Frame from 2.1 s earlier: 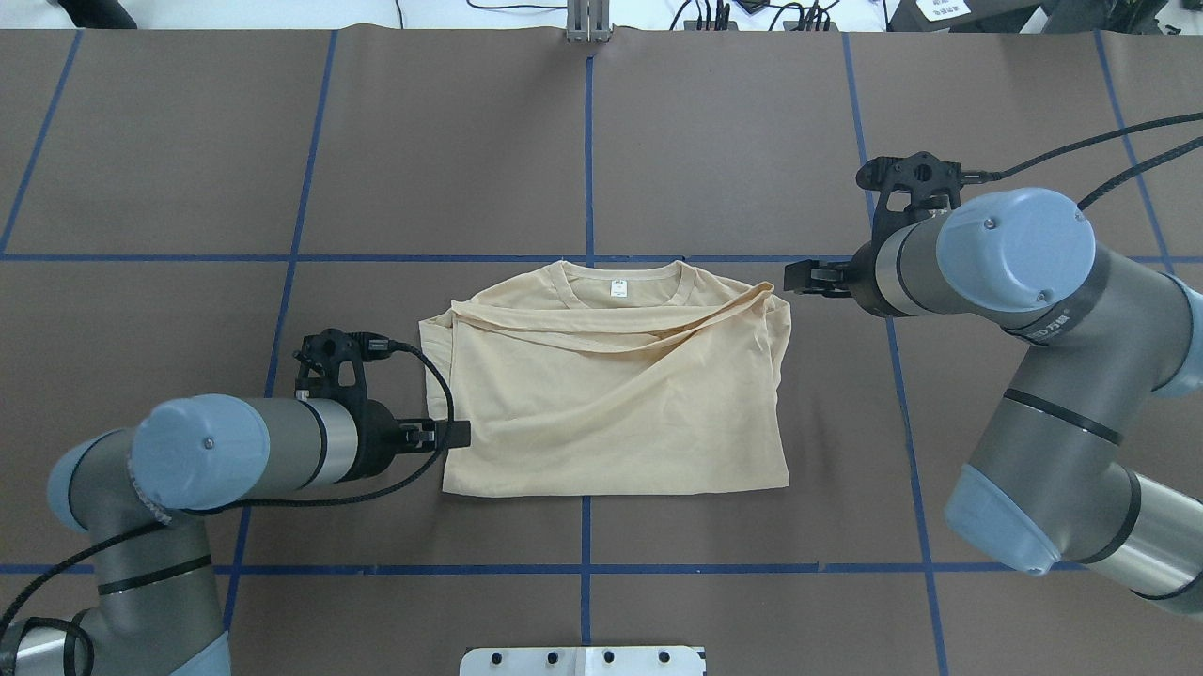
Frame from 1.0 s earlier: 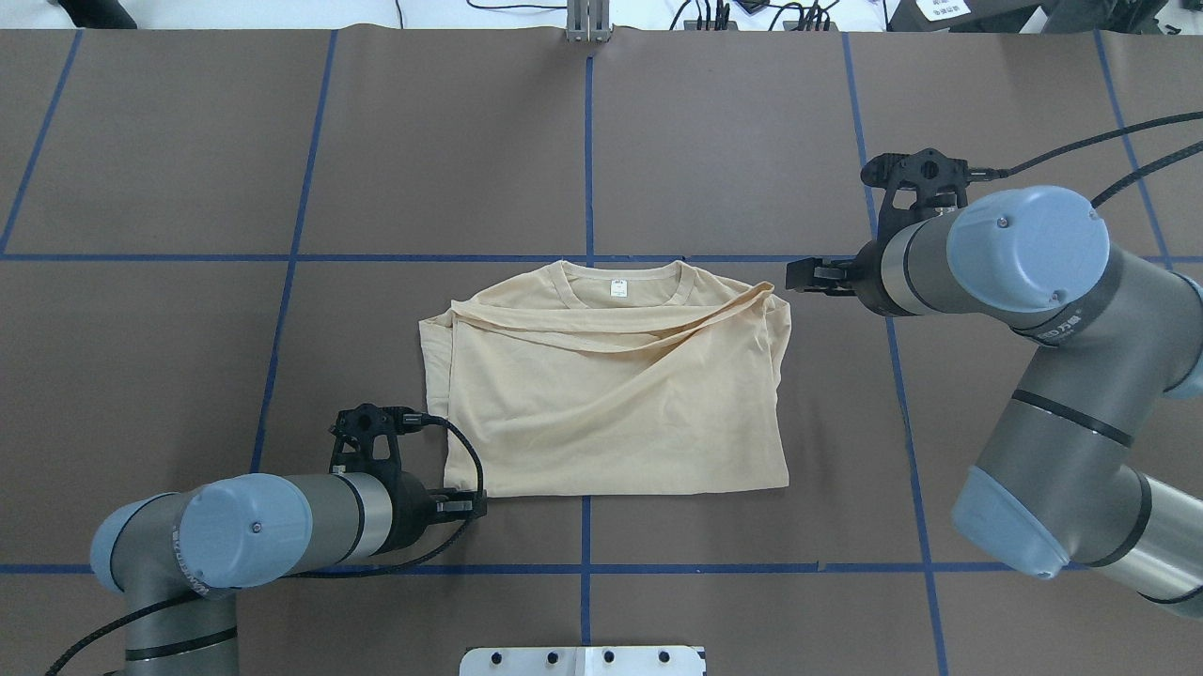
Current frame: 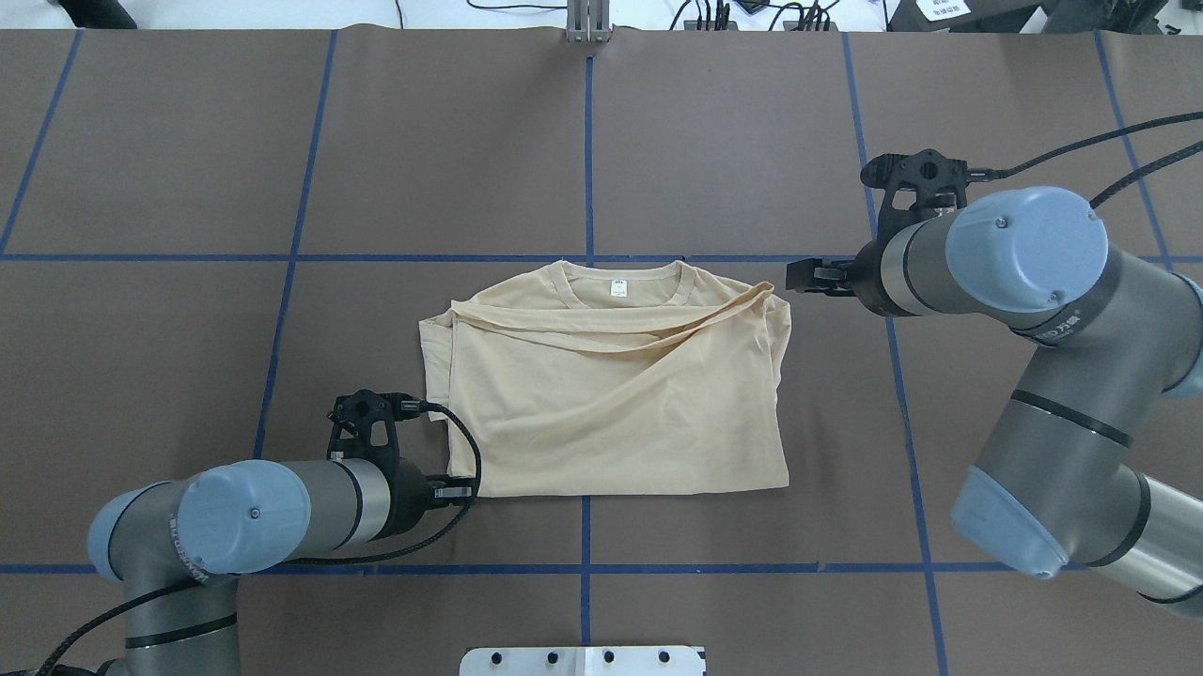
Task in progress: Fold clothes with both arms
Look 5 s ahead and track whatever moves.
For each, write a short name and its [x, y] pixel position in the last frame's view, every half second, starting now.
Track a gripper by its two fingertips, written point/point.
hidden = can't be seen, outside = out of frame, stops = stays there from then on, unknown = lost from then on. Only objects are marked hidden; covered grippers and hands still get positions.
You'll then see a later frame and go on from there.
cream long-sleeve shirt: [611, 383] [604, 374] [596, 364] [548, 338] [527, 313] [509, 293] [509, 293] [509, 293] [509, 293] [526, 304] [552, 322]
robot's left gripper: [451, 484]/[476, 484] [463, 465]/[463, 465] [404, 349]/[405, 349] [385, 207]/[386, 207] [434, 139]/[435, 139] [393, 143]/[431, 149] [361, 149]/[419, 161] stops
robot's right gripper: [800, 284]/[877, 289] [798, 285]/[875, 290] [795, 285]/[872, 290] [793, 285]/[869, 291] [766, 282]/[841, 289] [685, 276]/[758, 289] [608, 275]/[667, 292] [605, 315]/[640, 325] [615, 328]/[640, 334] [647, 339]/[648, 339] [686, 379]/[687, 379]

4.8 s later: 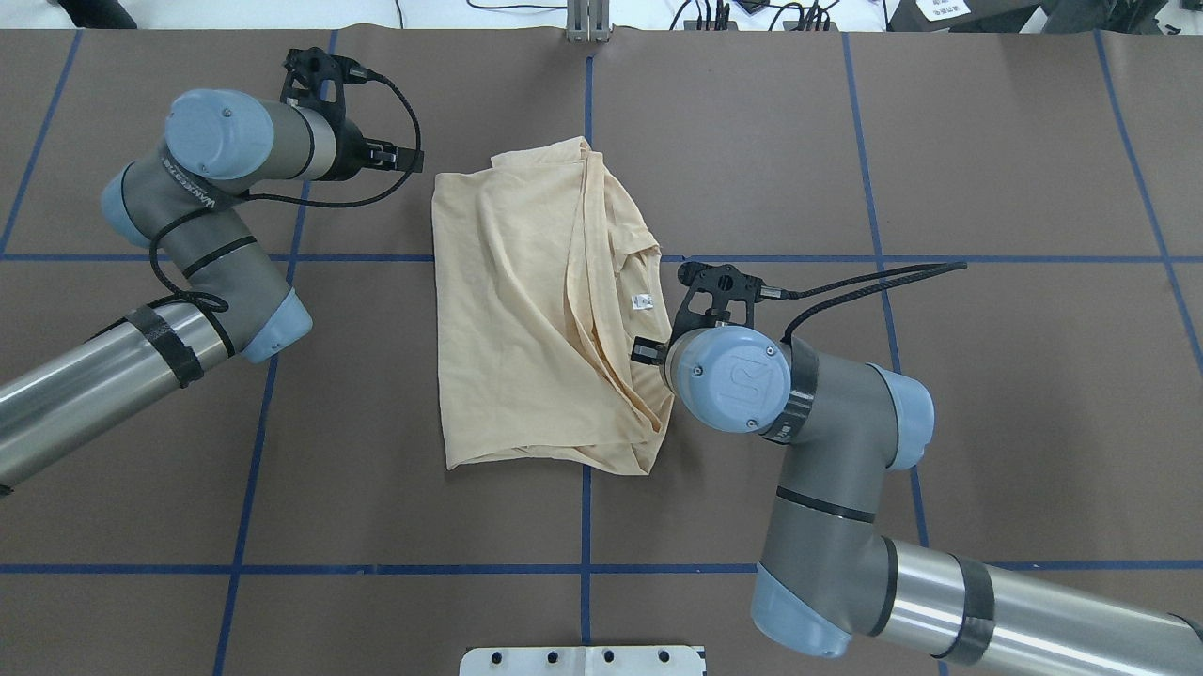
cream long-sleeve shirt: [545, 315] [562, 332] stops
robot's right gripper: [676, 360]/[677, 360] [680, 392]/[692, 395] [612, 363]/[675, 371] [580, 343]/[632, 349] [575, 326]/[610, 328] [576, 323]/[602, 324] [585, 327]/[598, 327] [605, 330]/[605, 330] [658, 332]/[658, 332] [688, 334]/[690, 334] [674, 309]/[716, 311]

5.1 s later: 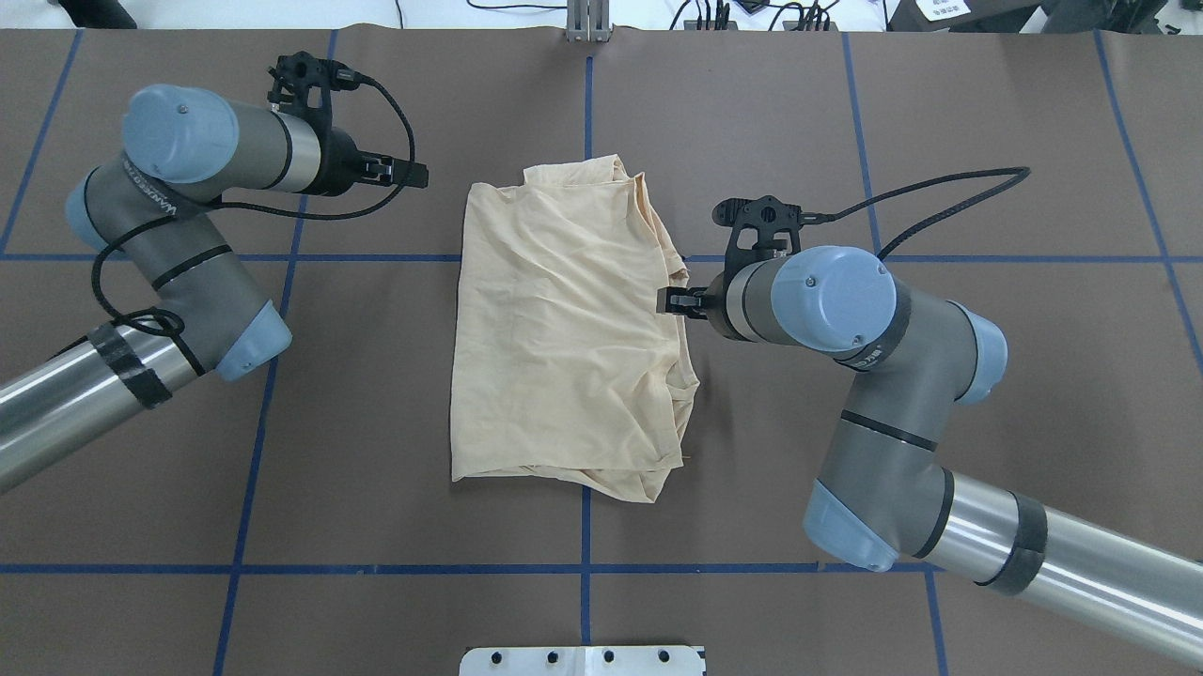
robot's left gripper: [367, 170]/[425, 179] [371, 297]/[433, 298] [414, 436]/[477, 430] [439, 480]/[494, 471] [455, 483]/[493, 477] [454, 476]/[490, 471] [452, 466]/[490, 460] [461, 466]/[498, 460] [480, 460]/[486, 459] stops
robot's right gripper: [674, 307]/[723, 310] [718, 325]/[791, 335] [724, 334]/[797, 347] [724, 334]/[797, 347] [723, 335]/[796, 348] [723, 335]/[795, 348] [722, 335]/[795, 348] [721, 336]/[794, 348] [718, 338]/[791, 350] [691, 372]/[762, 387] [663, 398]/[721, 416]

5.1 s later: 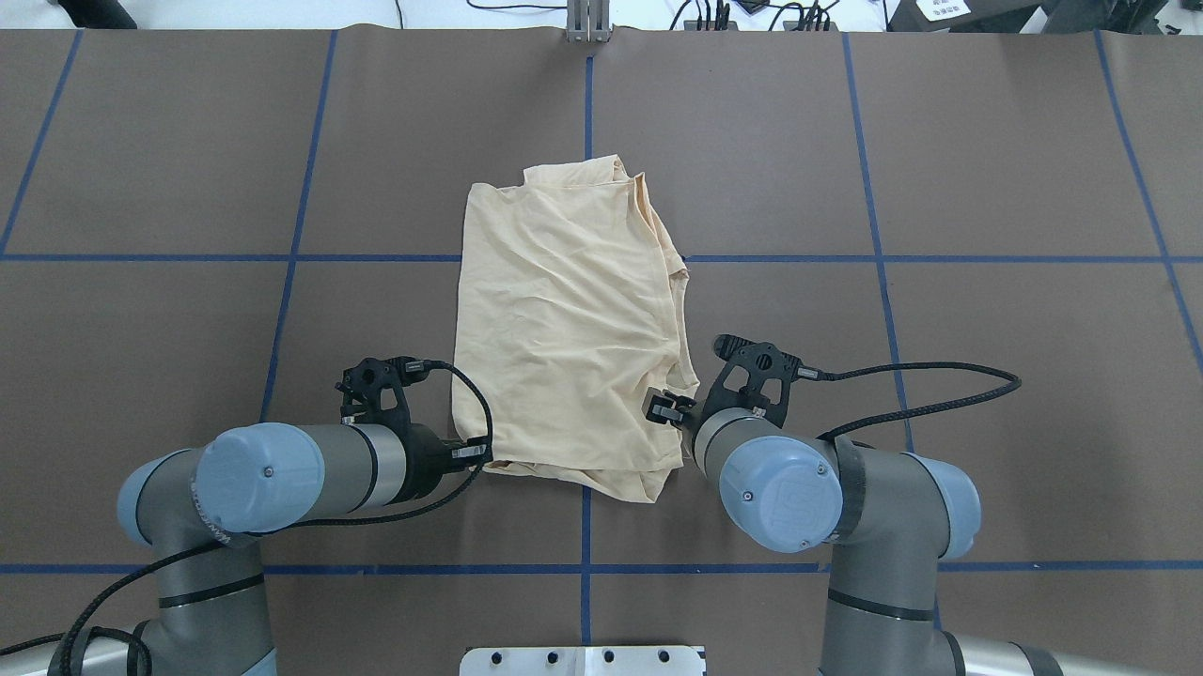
cream long-sleeve shirt: [570, 334] [570, 334] [570, 334] [570, 334] [570, 334] [570, 334] [572, 343] [580, 415] [582, 420] [578, 379] [578, 358]
robot's left gripper: [484, 452]/[485, 452] [483, 451]/[485, 451] [483, 451]/[485, 451] [484, 451]/[485, 451] [485, 451]/[486, 451] [485, 450]/[486, 450] [482, 452]/[483, 451] [448, 487]/[450, 487] [463, 485]/[464, 485] [478, 396]/[479, 396] [475, 307]/[476, 307]
robot's right gripper: [663, 399]/[720, 417] [649, 397]/[696, 412] [651, 400]/[692, 413] [663, 404]/[687, 411] [666, 404]/[686, 410] [675, 406]/[676, 406] [671, 419]/[672, 419] [679, 493]/[679, 494] [690, 464]/[691, 464] [691, 382]/[691, 382] [693, 335]/[694, 335]

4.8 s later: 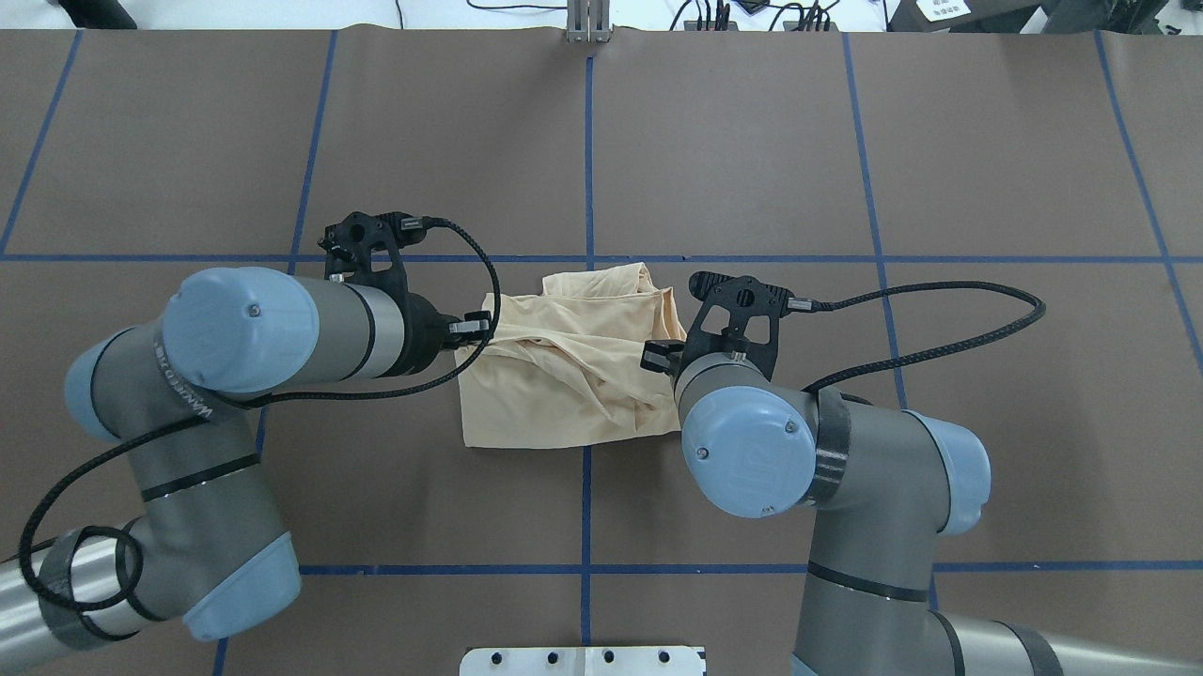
cream long-sleeve shirt: [577, 362] [579, 352] [579, 351] [579, 351] [579, 351] [579, 349] [583, 330] [585, 325] stops
robot's left gripper: [474, 338]/[475, 338] [478, 284]/[479, 284] [451, 257]/[483, 256] [390, 230]/[457, 239] stops
robot's right gripper: [694, 351]/[694, 351] [678, 313]/[678, 313] [625, 275]/[673, 286] [586, 324]/[655, 330] [588, 345]/[639, 338] [620, 311]/[634, 308] [654, 246]/[655, 246] [607, 218]/[645, 211] [568, 251]/[636, 248] [560, 304]/[616, 304] [584, 305]/[588, 305]

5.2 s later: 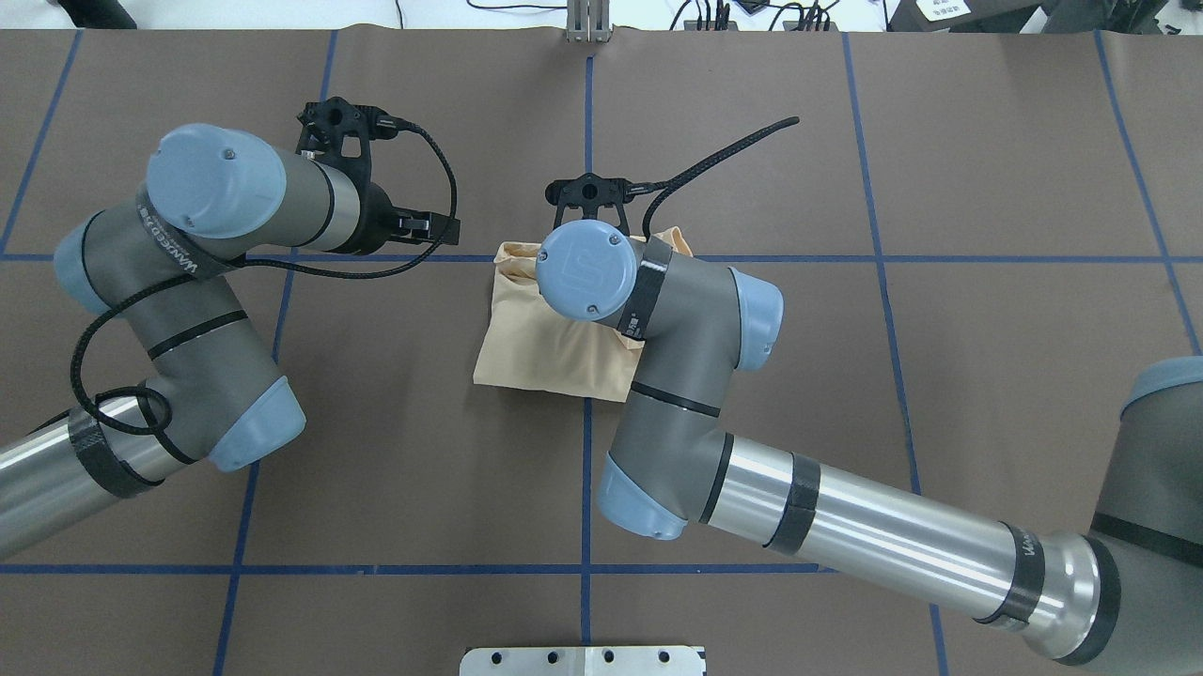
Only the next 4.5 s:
cream long-sleeve shirt: [590, 317] [607, 292] stops
robot's left gripper: [383, 228]/[451, 235] [383, 229]/[451, 236] [380, 228]/[447, 236] [275, 205]/[344, 229] [45, 138]/[117, 181] outside outside outside outside outside
robot's right gripper: [595, 286]/[597, 286] [609, 239]/[627, 236] [601, 204]/[663, 200] [721, 180]/[791, 174] [954, 175]/[1023, 162] outside outside outside outside outside

